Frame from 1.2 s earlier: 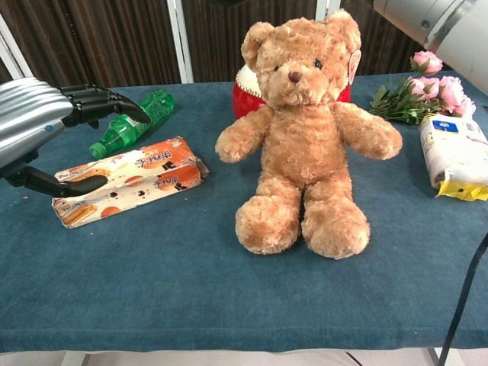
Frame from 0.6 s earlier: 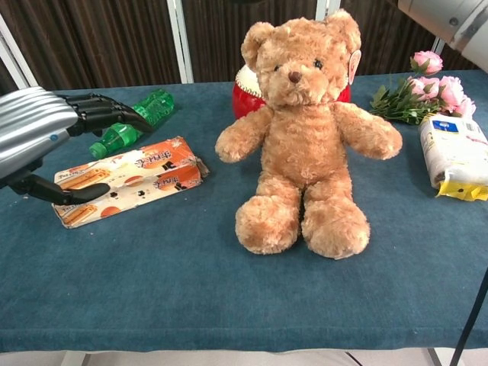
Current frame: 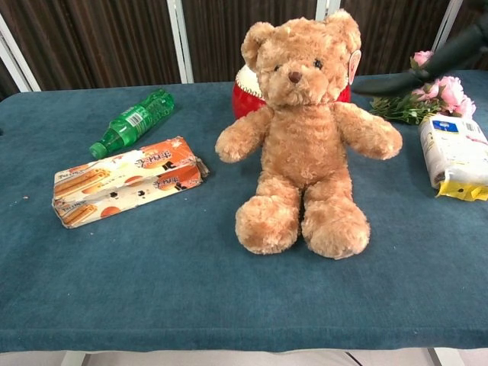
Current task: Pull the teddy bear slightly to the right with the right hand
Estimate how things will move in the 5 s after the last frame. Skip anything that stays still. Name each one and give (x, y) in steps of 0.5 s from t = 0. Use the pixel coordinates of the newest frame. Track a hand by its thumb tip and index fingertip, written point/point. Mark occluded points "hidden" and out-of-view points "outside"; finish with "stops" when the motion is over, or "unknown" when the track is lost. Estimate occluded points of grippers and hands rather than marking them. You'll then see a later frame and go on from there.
brown teddy bear: (305, 139) (305, 139) (305, 139) (305, 139) (305, 139) (304, 138) (309, 136) (316, 136) (320, 137) (320, 135) (329, 132)
right robot hand: (353, 89)/(416, 0) (483, 150)/(455, 72) (472, 149)/(464, 101) (423, 150)/(412, 104) (383, 159)/(373, 114) (366, 159)/(364, 118) (369, 140)/(376, 108) (375, 139)/(386, 112) (378, 145)/(389, 119) (377, 133)/(389, 107) (383, 126)/(397, 99)

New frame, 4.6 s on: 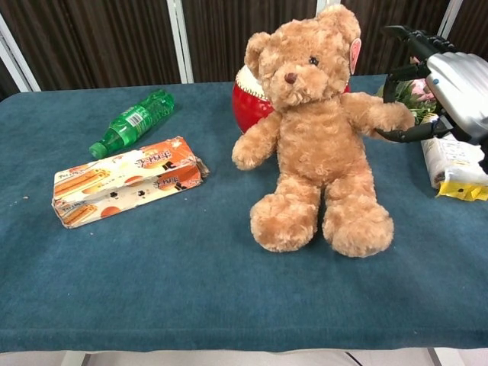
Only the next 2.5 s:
brown teddy bear: (319, 134) (331, 131) (339, 132) stops
right robot hand: (376, 130)/(389, 103) (385, 125)/(399, 99) (390, 145)/(398, 118) (418, 172)/(413, 100) outside outside

